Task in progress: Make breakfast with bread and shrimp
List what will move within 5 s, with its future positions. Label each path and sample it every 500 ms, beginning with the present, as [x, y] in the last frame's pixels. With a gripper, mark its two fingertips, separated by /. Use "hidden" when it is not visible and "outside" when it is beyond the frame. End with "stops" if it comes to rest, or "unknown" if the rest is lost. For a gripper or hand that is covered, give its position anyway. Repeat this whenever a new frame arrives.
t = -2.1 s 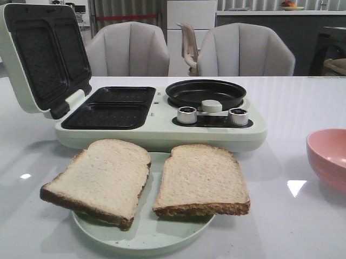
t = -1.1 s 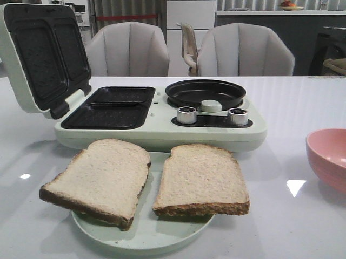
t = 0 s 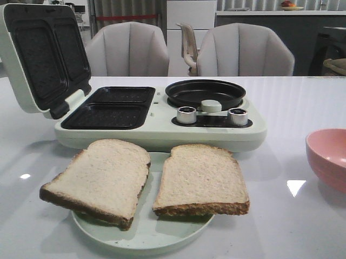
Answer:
bread slice: [98, 182] [98, 182] [98, 182] [98, 182] [98, 182] [98, 182] [98, 182] [98, 145] [98, 105] [106, 63] [122, 49]
robot's left gripper: outside outside outside outside outside [62, 155]/[47, 212] [80, 156]/[70, 201] [75, 165]/[72, 182] [47, 88]/[48, 105] [44, 21]/[49, 38] [86, 15]/[90, 27]

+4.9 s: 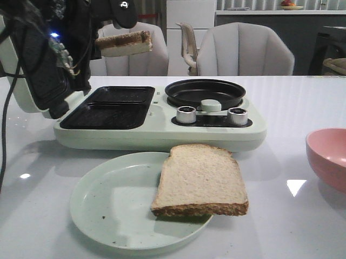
bread slice: [122, 44] [118, 77] [118, 84] [117, 90] stops
robot's left gripper: [83, 12]/[87, 24] [95, 53]/[98, 62] [92, 54]/[99, 76] [89, 46]/[97, 72] [66, 40]/[81, 67] outside/[17, 11] outside outside stops
robot's right gripper: outside outside outside outside outside outside outside [334, 119]/outside [227, 169]/[264, 187] [206, 173]/[238, 188] [212, 176]/[227, 183]

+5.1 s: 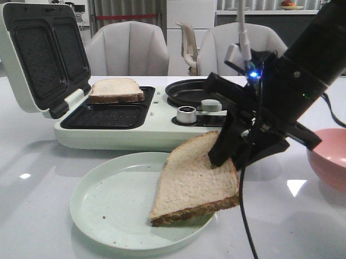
bread slice: [196, 180] [146, 95] [126, 90] [113, 102] [109, 106] stops
mint green sandwich maker lid: [47, 59] [47, 59] [47, 59] [47, 59] [47, 59] [47, 59] [47, 59] [47, 59] [50, 59] [68, 58] [107, 91]
robot's left gripper: outside outside outside outside outside outside outside outside outside [26, 20]/[31, 16] [54, 16]/[60, 12]
robot's right gripper: [212, 167]/[226, 174] [172, 75]/[185, 84] [118, 64]/[129, 71] [121, 80]/[142, 92] [206, 49]/[232, 49] [315, 46]/outside outside stops

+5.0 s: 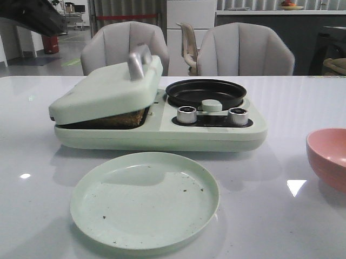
pink bowl: [343, 160] [343, 160] [343, 160] [343, 160] [343, 160] [332, 151] [311, 74] [254, 19] [223, 15] hidden hidden
shrimp: hidden hidden hidden hidden hidden hidden [313, 90] [251, 43] [220, 40] [218, 57] [218, 85]
shrimp: hidden hidden hidden hidden hidden hidden [301, 85] [246, 35] [219, 33] [220, 24] [225, 7]
robot's left gripper: [54, 16]/[60, 12] outside outside outside outside stops

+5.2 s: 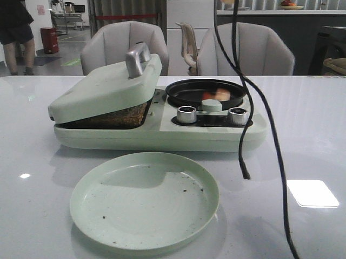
pink bowl: hidden [231, 1] [293, 40] [331, 106] [341, 149] [342, 155] stops
shrimp: [227, 1] [191, 94] stops

